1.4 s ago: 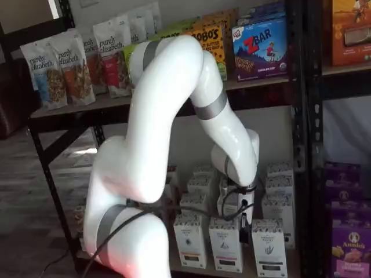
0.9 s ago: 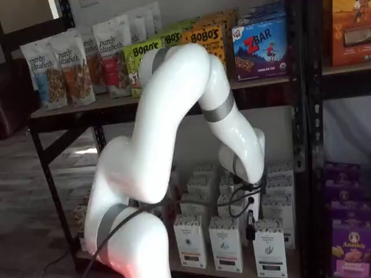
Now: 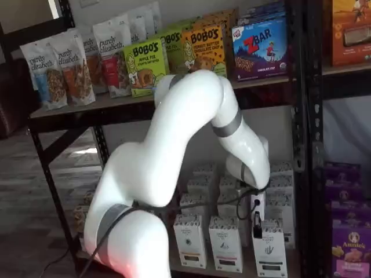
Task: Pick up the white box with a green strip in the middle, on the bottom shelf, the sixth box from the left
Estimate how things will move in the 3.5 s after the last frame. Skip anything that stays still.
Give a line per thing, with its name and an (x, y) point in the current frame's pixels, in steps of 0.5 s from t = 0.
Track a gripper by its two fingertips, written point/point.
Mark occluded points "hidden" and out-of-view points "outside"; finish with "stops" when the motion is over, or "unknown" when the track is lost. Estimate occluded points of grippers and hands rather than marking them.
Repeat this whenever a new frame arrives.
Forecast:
white box with green strip: (270, 248) (270, 248) (270, 248) (269, 249) (269, 250) (268, 252) (259, 256) (250, 261)
gripper: (258, 234)/(259, 214) (261, 238)/(262, 220) (262, 242)/(262, 225) (262, 241)/(263, 225) (262, 241)/(262, 226) (261, 242)/(261, 229) (255, 252)/(256, 238) (243, 253)/(244, 239)

